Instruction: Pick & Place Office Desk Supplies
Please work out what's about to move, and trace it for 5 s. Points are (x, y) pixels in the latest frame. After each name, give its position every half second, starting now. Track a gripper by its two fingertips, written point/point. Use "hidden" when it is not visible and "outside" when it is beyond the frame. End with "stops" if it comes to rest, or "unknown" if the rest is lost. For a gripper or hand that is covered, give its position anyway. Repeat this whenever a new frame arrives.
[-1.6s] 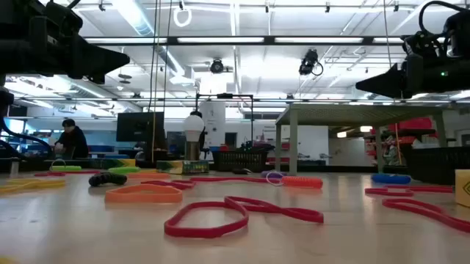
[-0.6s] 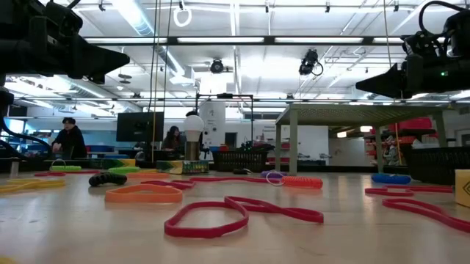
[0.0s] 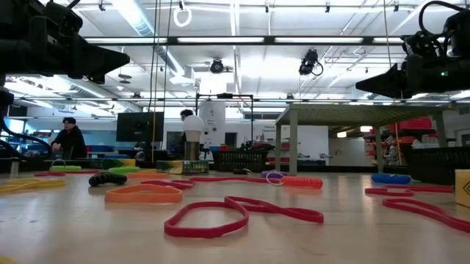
robot's right gripper: (356, 86)/(356, 87) (356, 86)/(356, 87) (356, 86)/(356, 87) (356, 86)/(356, 86) (358, 62)/(357, 65) (354, 16)/(354, 16) (352, 55)/(352, 55) (382, 67)/(382, 68) outside outside outside

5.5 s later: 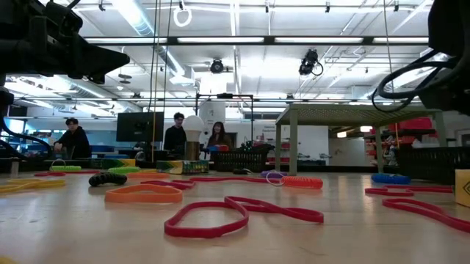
black plastic basket: (444, 164) (443, 165) (434, 140) (399, 97) (356, 79) (345, 76) (383, 94) (387, 98) stops
robot's right gripper: outside outside outside (398, 41)/(397, 41) (337, 26)/(336, 27) (349, 72)/(349, 72) (385, 88)/(385, 88) (392, 93)/(392, 93) stops

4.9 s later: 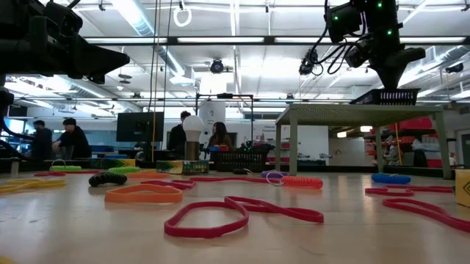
robot's left gripper: (129, 62)/(127, 60) (129, 62)/(127, 60) (129, 62)/(127, 60) (129, 62)/(127, 60) (129, 62)/(127, 60) (129, 62)/(127, 60) (129, 62)/(127, 60) (129, 62)/(127, 60) (130, 56)/(128, 54) (132, 48)/(130, 43) (145, 86)/(145, 86)
robot's right gripper: (393, 92)/(390, 91) (393, 93)/(390, 92) (385, 81)/(384, 79) (382, 84)/(382, 84) (388, 98)/(389, 98) (386, 98)/(386, 98) (389, 79)/(389, 79) (359, 53)/(359, 53) (432, 66)/(432, 67) (423, 103)/(420, 106) outside

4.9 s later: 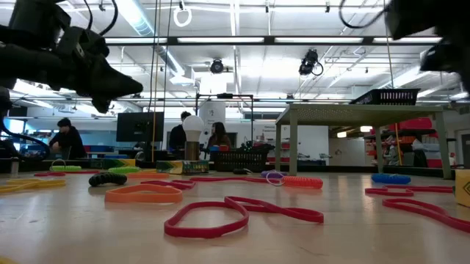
black plastic basket: hidden hidden hidden (382, 156) (376, 158) (365, 162) (363, 163) (363, 163) (336, 71) (326, 53) (334, 78)
yellow and green crayon box: (467, 188) (467, 188) (462, 189) (458, 190) stops
robot's left gripper: (143, 89)/(142, 88) (149, 93)/(149, 93) (151, 97)/(151, 96) (153, 89)/(153, 88) stops
robot's right gripper: outside outside outside (382, 116)/(382, 116) (323, 127)/(320, 126) (361, 112)/(360, 112) (353, 110)/(354, 113) (374, 166)/(368, 161) (339, 39)/(339, 39) (333, 51)/(333, 51) (342, 79)/(341, 79)

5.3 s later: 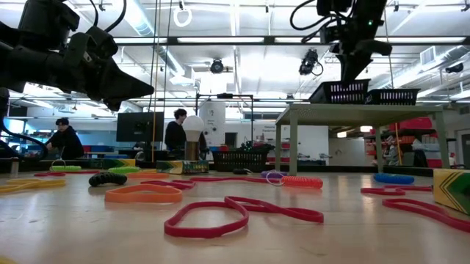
black plastic basket: (240, 161) (240, 161) (240, 161) (240, 161) (240, 161) (240, 161) (240, 161) (240, 161) (241, 161) (240, 150) (249, 151)
robot's left gripper: (154, 92)/(154, 91) (154, 92)/(153, 91) (154, 92)/(153, 92) (154, 92)/(153, 92) (159, 83)/(159, 83) (193, 65)/(193, 65) (224, 109)/(225, 109) (235, 138)/(240, 141) (234, 153)/(237, 157) (234, 146)/(234, 147) (225, 89)/(225, 89)
robot's right gripper: (343, 88)/(343, 88) (349, 90)/(348, 89) (352, 90)/(350, 90) (352, 90)/(348, 88) (346, 75)/(345, 74) (313, 47)/(313, 47) (309, 31)/(309, 31) (321, 14)/(321, 14) (327, 6)/(327, 7) stops

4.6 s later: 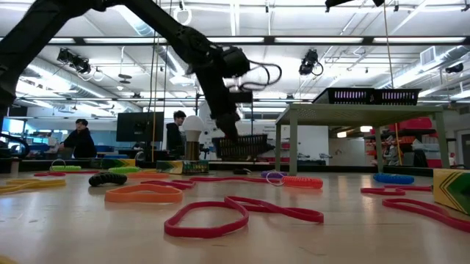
black plastic basket: (240, 147) (251, 151) (262, 155) (272, 159) (272, 161) (272, 161) (272, 161) (269, 158) (264, 156) (256, 157) (249, 159)
orange coil keychain: (299, 182) (304, 182) (309, 183) (314, 183) stops
robot's left gripper: (234, 138)/(235, 138) (222, 77)/(221, 77) (228, 119)/(227, 120) (238, 139)/(230, 143) (189, 82)/(188, 80) (168, 77)/(168, 77) (165, 83)/(165, 83) stops
robot's right gripper: (326, 5)/(326, 5) (326, 5)/(326, 5) (325, 4)/(325, 4) (324, 2)/(325, 3) (317, 12)/(317, 13) (288, 55)/(288, 56) (298, 108)/(293, 110) (299, 134)/(290, 134) (313, 161)/(302, 158) (296, 133)/(290, 131) (285, 148)/(276, 145)

